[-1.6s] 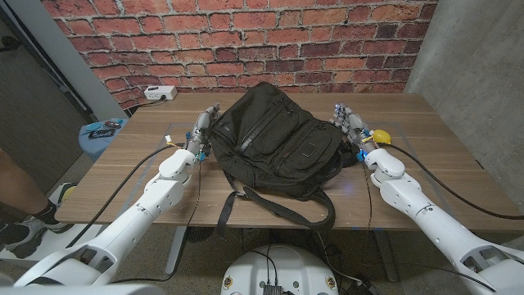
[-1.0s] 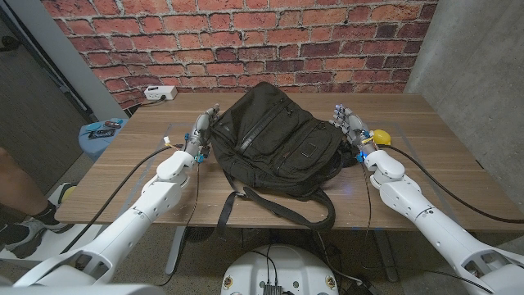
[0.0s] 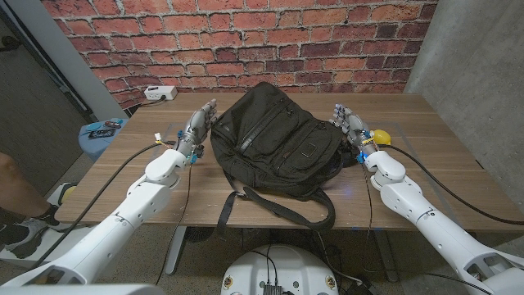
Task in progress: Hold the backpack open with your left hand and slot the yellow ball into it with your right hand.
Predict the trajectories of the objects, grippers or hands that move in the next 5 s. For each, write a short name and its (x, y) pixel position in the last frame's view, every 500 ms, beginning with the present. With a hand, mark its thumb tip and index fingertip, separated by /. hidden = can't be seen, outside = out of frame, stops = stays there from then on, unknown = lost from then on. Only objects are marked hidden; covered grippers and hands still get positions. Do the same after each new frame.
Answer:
left robot hand: (210, 107)/(215, 100) (211, 101)/(216, 94) (213, 96)/(217, 88) (217, 92)/(221, 83) (225, 89)/(227, 79) (239, 89)/(239, 78) (254, 89)/(251, 76) (268, 93)/(264, 78) (282, 96)/(278, 79) (293, 102)/(291, 83) (302, 108)/(298, 88)
right robot hand: (342, 111)/(337, 106) (343, 110)/(338, 105) (344, 109)/(339, 104) (346, 107)/(341, 102) (349, 105)/(344, 99) (352, 105)/(347, 100) (355, 106)/(350, 100) (358, 106)/(353, 100) (360, 107)/(355, 101) stops

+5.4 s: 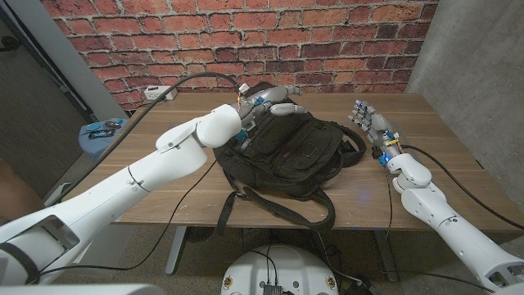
left robot hand: (307, 111)/(300, 92) (316, 118)/(307, 98) (322, 126)/(314, 107) (326, 138)/(319, 118) (327, 148)/(320, 128) (326, 156)/(319, 135) (323, 163)/(317, 140) (321, 172)/(315, 147) (318, 179)/(314, 151) (314, 185)/(315, 151) (309, 187)/(316, 151)
right robot hand: (363, 108)/(357, 102) (361, 110)/(355, 103) (362, 112)/(356, 105) (364, 112)/(357, 105) (365, 113)/(357, 106) (365, 114)/(358, 108) (365, 115)/(358, 109) (364, 117)/(357, 110) (364, 118)/(357, 111) stops

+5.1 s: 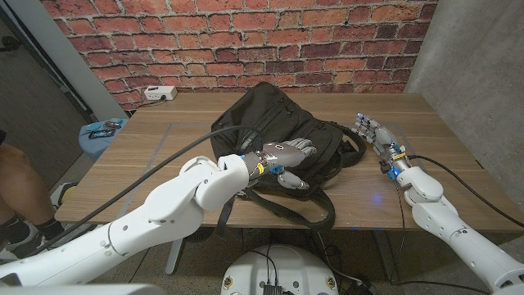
left robot hand: (308, 187)/(316, 151) (302, 189)/(312, 153) (301, 190)/(313, 153) (305, 186)/(316, 152) (302, 184)/(314, 151) (301, 184)/(313, 151) (304, 183)/(313, 154) (305, 180)/(313, 159) (306, 174)/(312, 158) (305, 170)/(311, 155) (301, 163)/(306, 148)

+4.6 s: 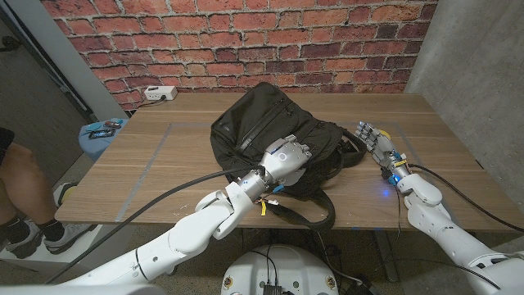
left robot hand: (305, 170)/(310, 154) (300, 162)/(305, 146) (295, 154)/(299, 139) (291, 148)/(294, 132) (287, 141)/(288, 125) (280, 131)/(281, 116) (274, 122)/(274, 106) (267, 113)/(266, 97) (262, 107)/(260, 92) (254, 103)/(251, 90) (245, 101)/(242, 88)
right robot hand: (368, 129)/(361, 123) (368, 129)/(361, 122) (368, 128)/(361, 121) (369, 125)/(362, 118) (369, 121)/(362, 115) (369, 120)/(363, 113) (368, 118)/(364, 111) (367, 118)/(365, 109) (366, 120)/(366, 108) stops

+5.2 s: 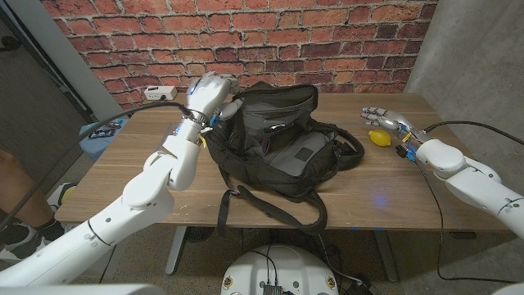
right robot hand: (365, 123)/(363, 110) (360, 117)/(363, 110) (363, 119)/(365, 111) (365, 122)/(369, 113) (368, 125)/(373, 116) (371, 129)/(376, 119) (374, 134)/(378, 123) (374, 138)/(380, 126) (373, 140)/(380, 127) stops

